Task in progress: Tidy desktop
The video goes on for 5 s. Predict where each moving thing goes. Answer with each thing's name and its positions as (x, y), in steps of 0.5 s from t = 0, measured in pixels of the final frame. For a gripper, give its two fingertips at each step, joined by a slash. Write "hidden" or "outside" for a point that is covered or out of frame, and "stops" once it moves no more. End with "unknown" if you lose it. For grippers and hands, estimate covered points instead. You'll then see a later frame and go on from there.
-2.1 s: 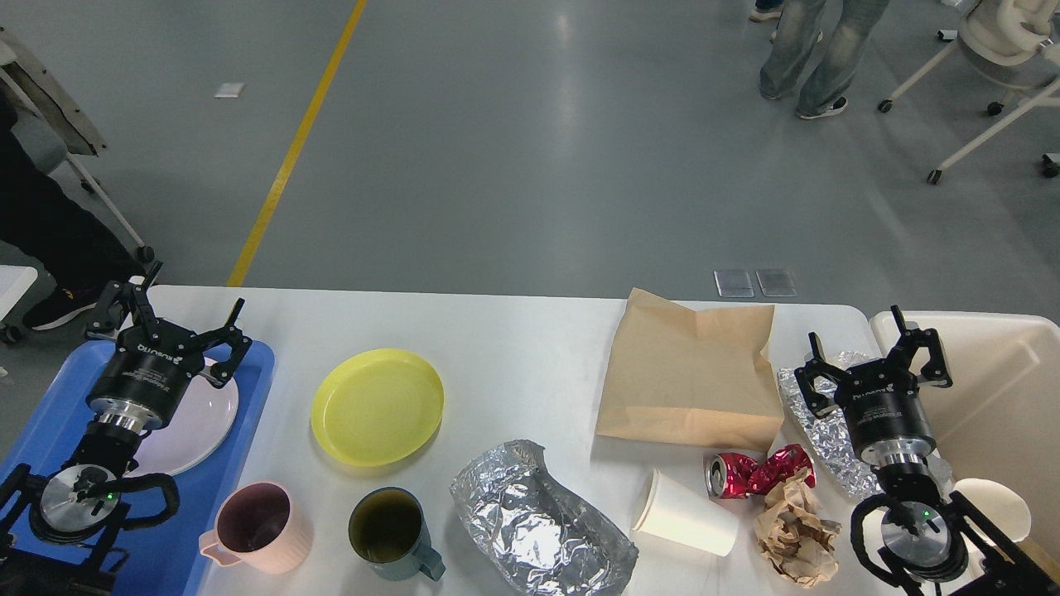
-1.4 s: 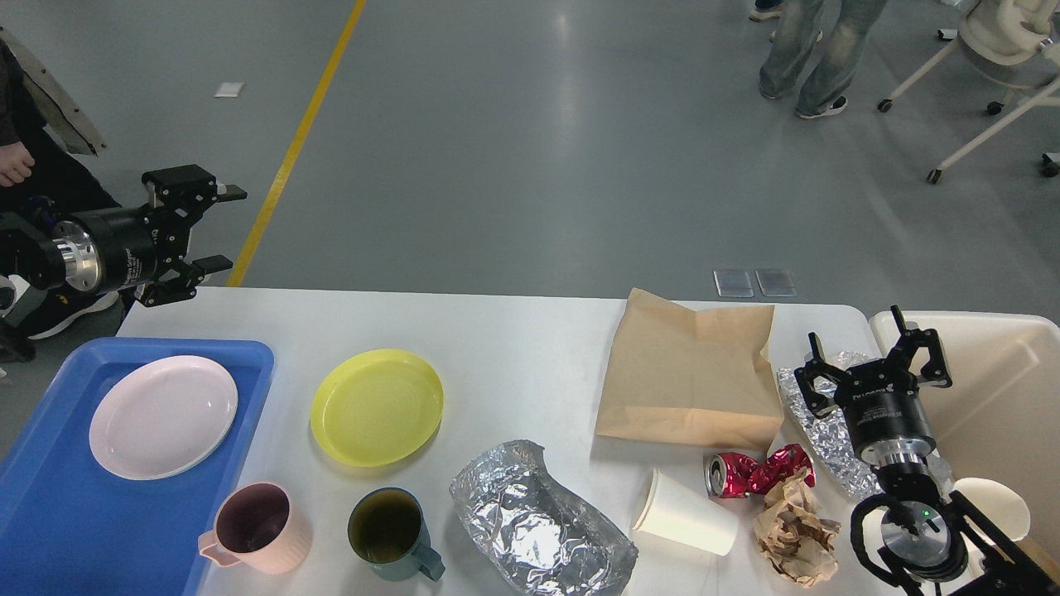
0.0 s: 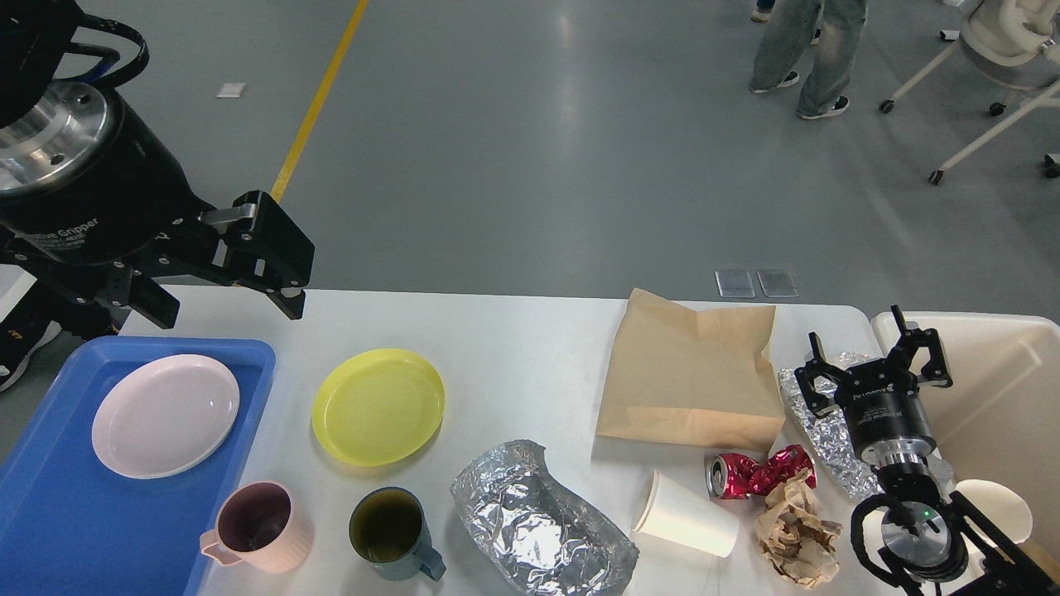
pink mug: (260, 526) (260, 527) (260, 528) (260, 528) (260, 528) (255, 521) (239, 498) (175, 410) (138, 378) (27, 422) (18, 469)
robot's left gripper: (298, 298)/(182, 304) (262, 385)/(163, 400) (260, 490)/(186, 489) (244, 508)/(177, 502) (253, 514)/(219, 512) (230, 518)/(230, 518) (217, 500)/(217, 500) (141, 391)/(141, 391) (83, 375)/(83, 375) outside outside

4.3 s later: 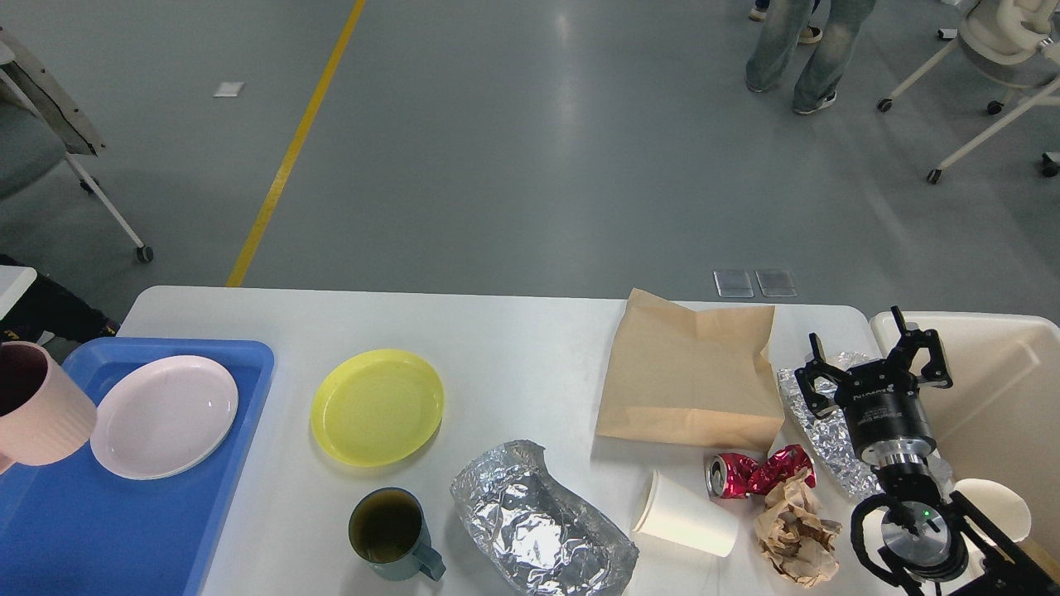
pink mug: (30, 406) (21, 452) (13, 498) (17, 522) stops
robot's left gripper: outside outside outside outside outside (211, 320)/(121, 337) (321, 320)/(213, 324) (337, 403)/(241, 412) (378, 508)/(303, 522) (397, 530)/(338, 539) (372, 536)/(352, 540)

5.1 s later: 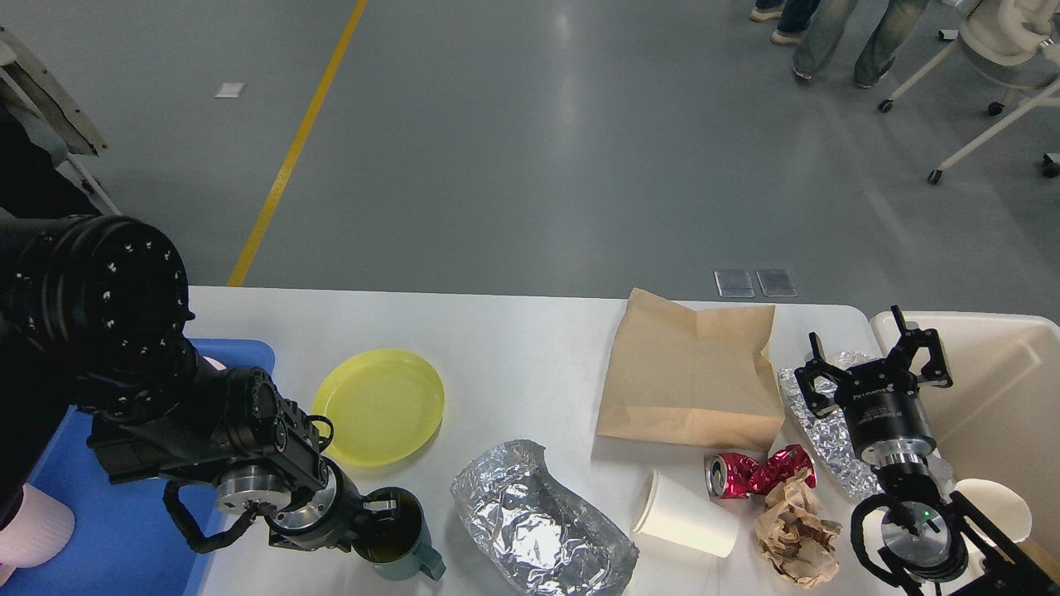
dark teal mug: (393, 535) (376, 531) (350, 484) (300, 387) (201, 410) (130, 486) (127, 517) (127, 537) stops
robot's left gripper: (368, 537)/(354, 540) (341, 538)/(341, 538) (313, 493)/(313, 493) (273, 379)/(273, 379) (143, 404)/(143, 404) (79, 506)/(78, 506) (83, 538)/(78, 539) (132, 520)/(52, 548) (111, 517)/(26, 550) (144, 369)/(46, 386) (326, 299)/(220, 312)

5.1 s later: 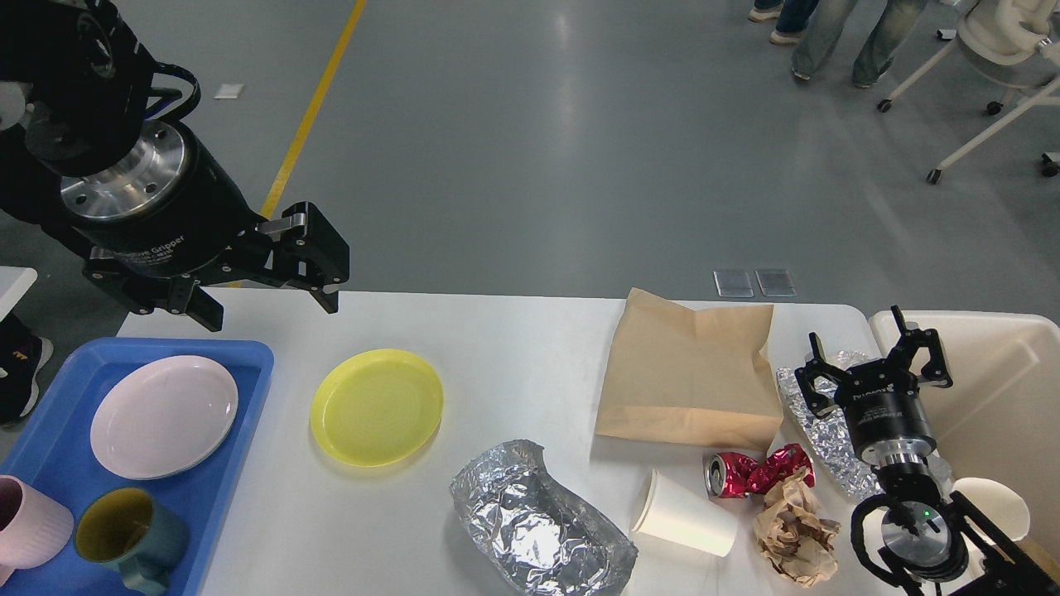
yellow plate: (378, 407) (378, 407) (378, 407) (378, 407) (378, 407) (378, 407) (379, 408) (384, 413) (379, 403) (343, 301) (288, 292)
robot's left gripper: (331, 297)/(226, 313) (334, 316)/(243, 335) (324, 390)/(269, 436) (342, 422)/(301, 473) (345, 427)/(313, 469) (346, 435)/(329, 458) (338, 448)/(328, 462) (342, 464)/(342, 464) (329, 466)/(329, 466) (270, 327)/(270, 327) (184, 343)/(184, 343)

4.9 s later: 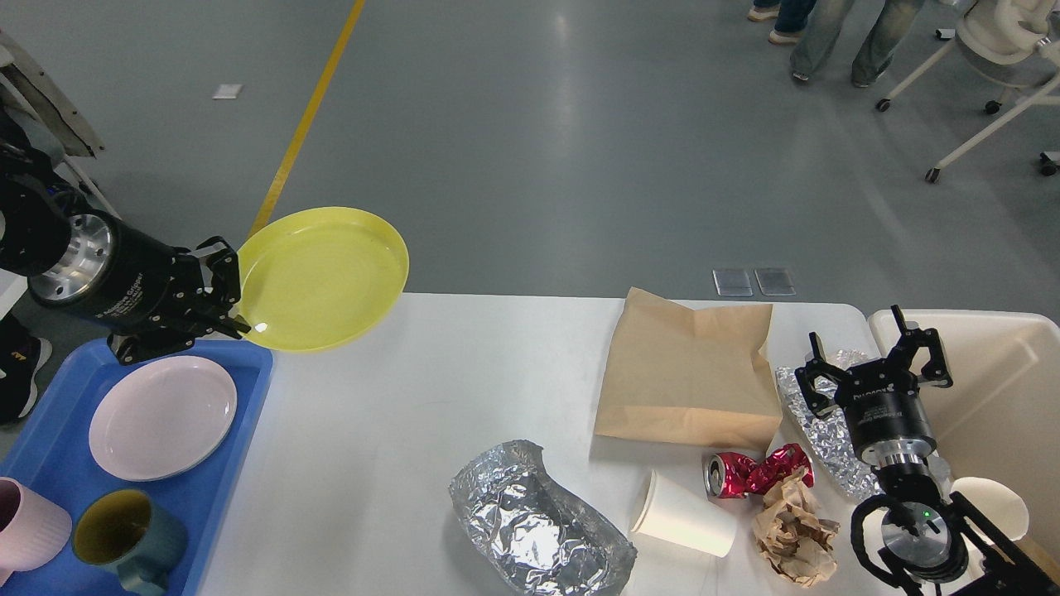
yellow plate: (321, 280) (134, 349) (144, 401) (161, 413) stops
robot's left gripper: (220, 333)/(220, 333) (61, 400)/(61, 400) (75, 463)/(75, 463) (105, 427)/(63, 474) (114, 329)/(70, 387) (115, 162)/(174, 220) (175, 245)/(249, 280) (176, 274)/(253, 298) (151, 259)/(233, 276) (192, 300)/(267, 320) (192, 296)/(267, 316)

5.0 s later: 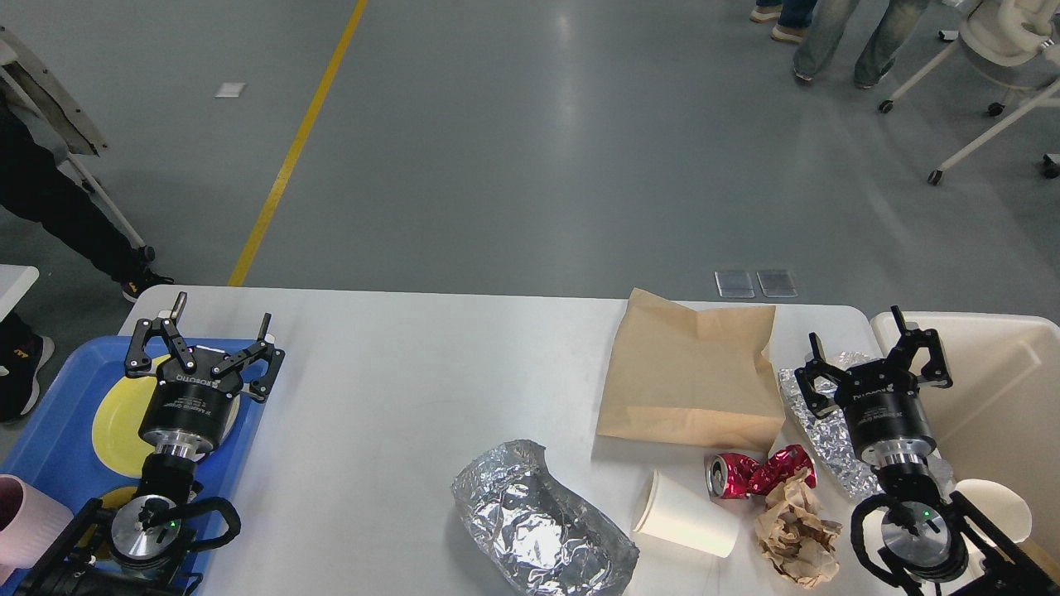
robot's right gripper: (887, 302)/(813, 327) (887, 302)/(813, 327) (887, 302)/(813, 327) (905, 285)/(828, 307) (891, 280)/(815, 305) (849, 267)/(777, 298) (869, 264)/(798, 298) (916, 243)/(847, 282) (823, 203)/(829, 262) (743, 240)/(807, 271) (813, 314)/(921, 306)

